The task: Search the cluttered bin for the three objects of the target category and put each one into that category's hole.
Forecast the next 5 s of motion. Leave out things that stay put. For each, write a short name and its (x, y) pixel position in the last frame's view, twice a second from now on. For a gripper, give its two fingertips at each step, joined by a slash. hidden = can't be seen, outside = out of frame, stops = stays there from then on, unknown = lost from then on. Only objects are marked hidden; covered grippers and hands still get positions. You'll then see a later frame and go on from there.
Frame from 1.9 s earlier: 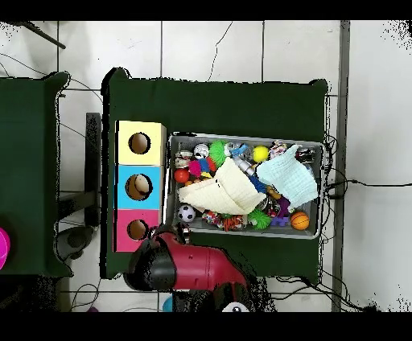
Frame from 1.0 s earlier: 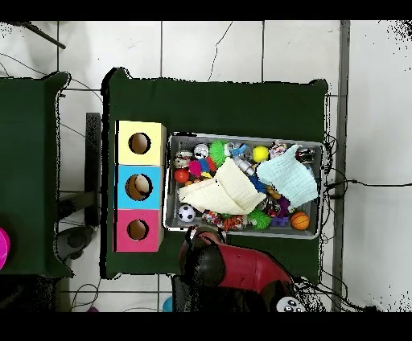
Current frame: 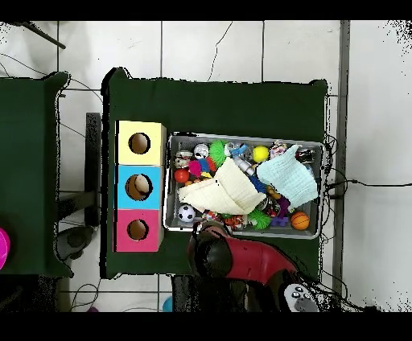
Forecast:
cream cloth: (225, 190) (225, 190) (225, 190) (225, 190) (227, 188) (232, 186) stops
gripper: (207, 222)/(219, 221) (207, 220)/(219, 220) (209, 221)/(221, 220) (212, 208)/(224, 207) (221, 202)/(233, 202) (232, 203)/(244, 203) (235, 203)/(247, 204) (236, 198)/(248, 198) (239, 196)/(252, 196) (246, 183)/(260, 183) (254, 170)/(268, 170)

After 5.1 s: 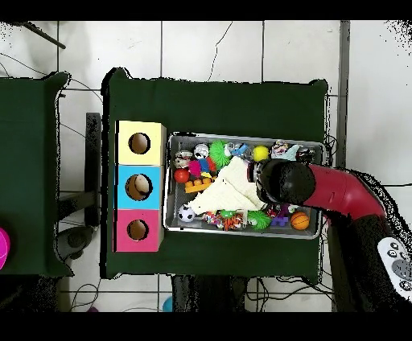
multicoloured crumpled paper ball: (279, 150) (279, 150) (279, 150) (279, 150) hidden hidden hidden hidden hidden (270, 147) (270, 146)
gripper: (255, 168)/(268, 169) (255, 166)/(268, 166) (256, 164)/(269, 164) (265, 159)/(277, 159) (272, 150)/(285, 150) (273, 147)/(285, 148) (266, 149)/(278, 149) (266, 148)/(270, 148) (265, 142)/(265, 142) (261, 144)/(261, 144) (260, 148)/(260, 148)

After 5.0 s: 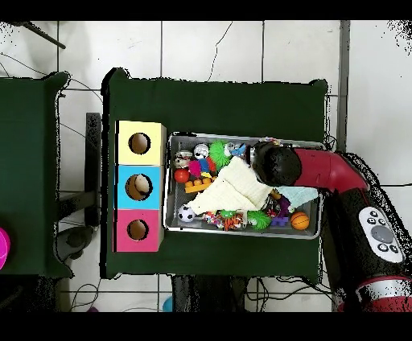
gripper: (260, 148)/(260, 148) (268, 152)/(268, 152) (273, 151)/(273, 151) (268, 151)/(270, 150) (259, 152)/(274, 152) (253, 156)/(266, 156) (249, 159)/(262, 159) (257, 162)/(269, 162) (269, 161)/(281, 161) (271, 157)/(283, 157) (266, 155)/(278, 154)

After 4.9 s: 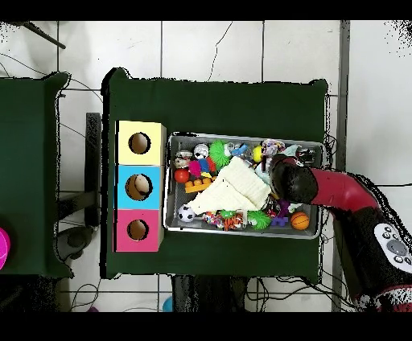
multicoloured crumpled paper ball: (273, 147) (276, 148) (280, 148) (283, 148) (284, 147) (274, 145) (263, 143) (262, 142) (265, 140) (272, 134) (263, 135)
gripper: (267, 155)/(279, 155) (268, 154)/(280, 154) (273, 152)/(285, 152) (277, 149)/(289, 149) (280, 147)/(280, 147) (270, 145)/(270, 145) (259, 148)/(259, 148) (259, 150)/(259, 150) (262, 146)/(262, 146) (268, 142)/(268, 142) (258, 143)/(258, 143)

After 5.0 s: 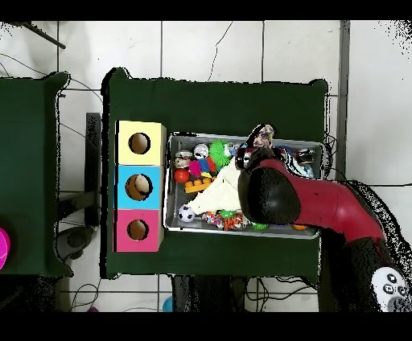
multicoloured crumpled paper ball: (263, 135) (236, 135) (220, 137) (220, 139) (204, 148) (189, 152) (175, 155) (161, 160) (156, 166) (148, 164) (145, 154)
gripper: (258, 143)/(258, 143) (229, 144)/(229, 144) (214, 145)/(214, 145) (215, 147)/(215, 147) (199, 157)/(199, 157) (184, 159)/(184, 159) (170, 162)/(170, 162) (155, 165)/(155, 165) (150, 171)/(150, 171) (143, 168)/(143, 168) (140, 156)/(140, 156)

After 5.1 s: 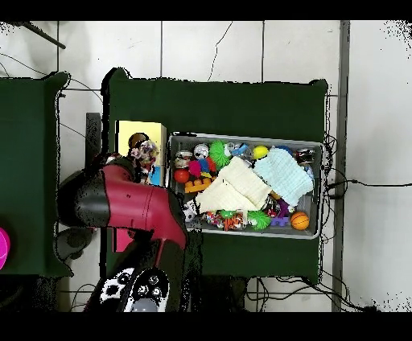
multicoloured crumpled paper ball: (145, 152) (156, 136) (144, 125) (127, 115) (117, 108) (119, 111) (126, 114) (147, 118) (159, 124) (146, 134) (134, 145)
gripper: (140, 156)/(140, 156) (151, 141)/(151, 141) (143, 130)/(143, 130) (120, 121)/(120, 121) (109, 111)/(109, 111) (113, 115)/(113, 115) (119, 116)/(119, 116) (138, 120)/(138, 120) (157, 127)/(157, 127) (143, 134)/(143, 134) (125, 148)/(125, 148)

